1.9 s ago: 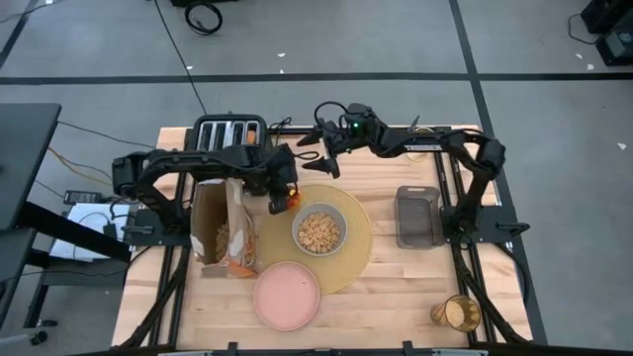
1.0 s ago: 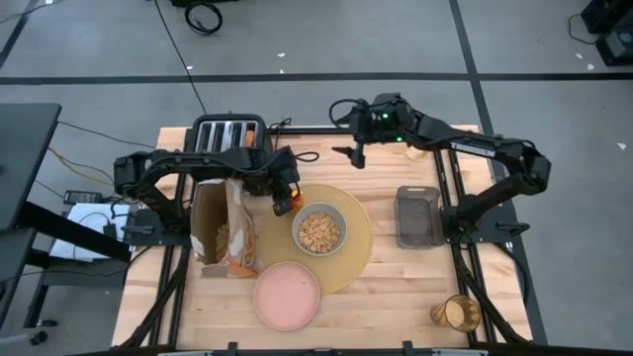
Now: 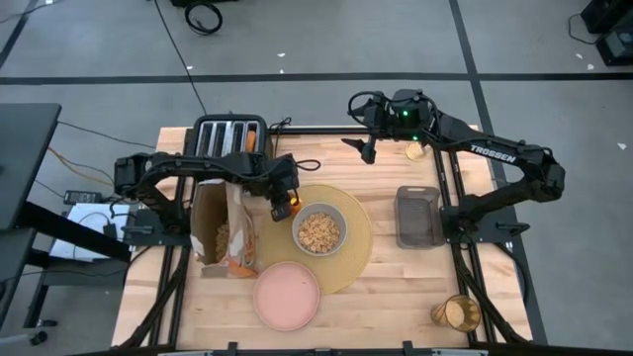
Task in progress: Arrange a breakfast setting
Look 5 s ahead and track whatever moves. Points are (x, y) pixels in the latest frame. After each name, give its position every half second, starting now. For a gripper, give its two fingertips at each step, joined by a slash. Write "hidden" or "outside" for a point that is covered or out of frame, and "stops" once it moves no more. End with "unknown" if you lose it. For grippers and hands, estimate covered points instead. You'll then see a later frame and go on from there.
bagel half: (250, 144) (250, 144) (250, 144) (250, 144) hidden (250, 144) (250, 144) (250, 144) (262, 130) (294, 172) (279, 279)
robot's left gripper: (288, 198)/(288, 199) (288, 197)/(289, 198) (288, 196)/(290, 201) (287, 192)/(290, 201) (289, 172)/(293, 181) (249, 123)/(259, 128) (245, 140)/(255, 143) (249, 139)/(253, 140) (252, 118)/(255, 119) (295, 156)/(296, 160) (271, 272)/(269, 277)
robot's right gripper: (340, 140)/(346, 114) (340, 140)/(346, 114) (340, 141)/(346, 115) (340, 143)/(345, 117) (340, 143)/(345, 118) (343, 181)/(348, 162) (343, 201)/(345, 183) (347, 193)/(348, 174) (359, 179)/(360, 158) (368, 194)/(365, 171) (365, 208)/(366, 189)

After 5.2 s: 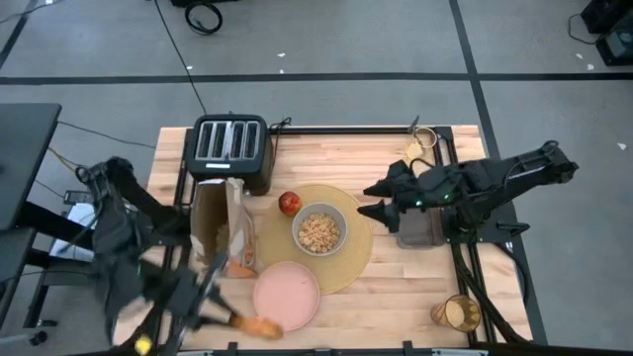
bagel half: (258, 327) (232, 354) (262, 339) (276, 306) (285, 301) (288, 295) stops
robot's left gripper: (247, 318)/(244, 323) outside (258, 347)/(257, 350) (275, 312)/(274, 315) (286, 311)/(286, 313) (289, 305)/(288, 311) (283, 299)/(282, 310) (277, 298)/(280, 315) (287, 299)/(293, 316) stops
robot's right gripper: (357, 210)/(363, 193) (335, 241)/(346, 227) (331, 250)/(341, 236) (332, 252)/(341, 237) (331, 253)/(340, 237) (332, 261)/(339, 245) (336, 268)/(342, 252) stops

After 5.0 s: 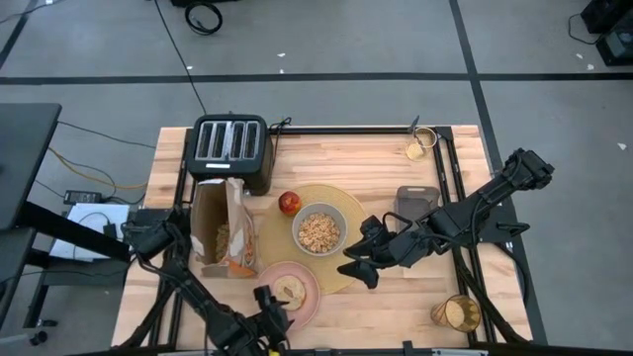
spoon with purple handle: hidden hidden hidden hidden hidden hidden hidden (414, 126) (400, 159) (376, 205) (336, 229)
robot's left gripper: (290, 303)/(295, 320) (283, 304)/(286, 322) (270, 302)/(275, 320) (276, 300)/(284, 315) (270, 293)/(278, 308) (264, 290)/(273, 305) (267, 289)/(276, 304) (296, 246)/(305, 265) (337, 189)/(343, 211) (332, 192)/(329, 200) (319, 223)/(319, 226)
robot's right gripper: (337, 270)/(343, 254) (345, 219)/(360, 207) (393, 163)/(412, 153) (408, 134)/(424, 132) (406, 131)/(419, 132) (409, 129)/(415, 130) (414, 130)/(415, 130) (414, 115)/(415, 115) (414, 139)/(413, 138) (418, 208)/(417, 207) (374, 230)/(374, 229)

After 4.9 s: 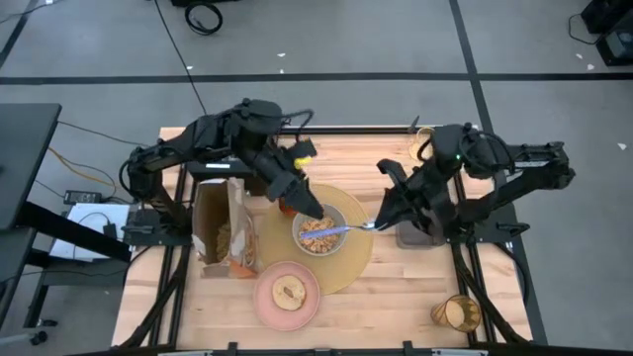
spoon with purple handle: (339, 229) (324, 225) (324, 225) (324, 225) (325, 209) (335, 137) (341, 95) (344, 75) (346, 54) (350, 63) (350, 62)
robot's left gripper: (324, 213)/(322, 217) (313, 232)/(317, 232) (309, 239)/(311, 238) (308, 239)/(308, 239) (308, 226)/(308, 227) (317, 163)/(317, 164) (324, 88)/(326, 90) (323, 65)/(325, 68) (325, 57)/(326, 60) stops
robot's right gripper: (378, 229)/(378, 228) (357, 230)/(357, 229) (355, 228)/(355, 227) (357, 231)/(356, 230) (360, 237)/(354, 227) (365, 204)/(366, 186) (359, 100)/(365, 98) (329, 72)/(333, 66) (333, 60)/(335, 55) (335, 58)/(336, 53) (336, 56)/(336, 54)

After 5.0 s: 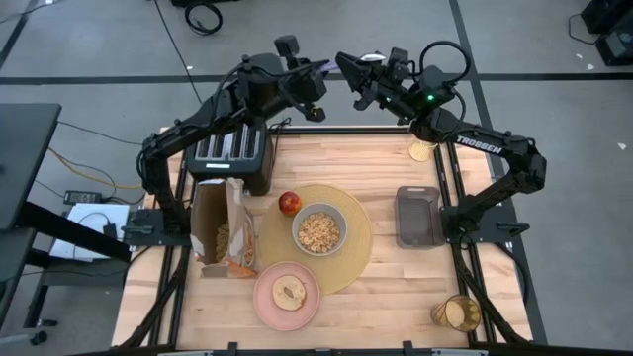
spoon with purple handle: (350, 62) (351, 85) (358, 161) (360, 210) (360, 229) stops
robot's left gripper: (327, 59)/(329, 63) (308, 78)/(314, 98) (267, 127)/(275, 146) (240, 153)/(244, 175) (213, 157)/(214, 181) (217, 163)/(218, 186) (219, 163)/(219, 187) (219, 163)/(220, 187) (222, 162)/(222, 187) stops
robot's right gripper: (336, 56)/(336, 54) (336, 70)/(337, 69) (347, 161)/(349, 160) (353, 218)/(356, 218) (356, 233)/(359, 233) (355, 232)/(359, 232) (355, 232)/(360, 233) (356, 231)/(364, 231) (362, 229)/(370, 227) (429, 305)/(445, 303) (441, 321)/(459, 317)

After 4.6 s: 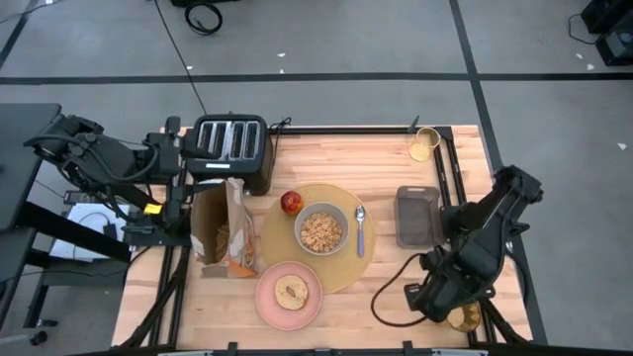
amber drinking glass: (456, 313) (456, 313) (449, 303) (415, 253) (381, 203) (347, 181) (341, 178) (341, 183) stops
robot's left gripper: (223, 159)/(223, 184) (223, 159)/(223, 185) (223, 160)/(223, 185) (217, 171)/(214, 196) (213, 169)/(211, 193) (213, 164)/(213, 186) (211, 151)/(215, 171) stops
robot's right gripper: (437, 308)/(454, 305) (441, 323)/(459, 319) (440, 322)/(449, 319) (441, 320)/(442, 320) (383, 224)/(383, 224) (362, 187)/(362, 186) (354, 172)/(353, 171) (355, 177)/(354, 177) (354, 183)/(353, 182) (357, 185)/(354, 183) (355, 184)/(348, 180)

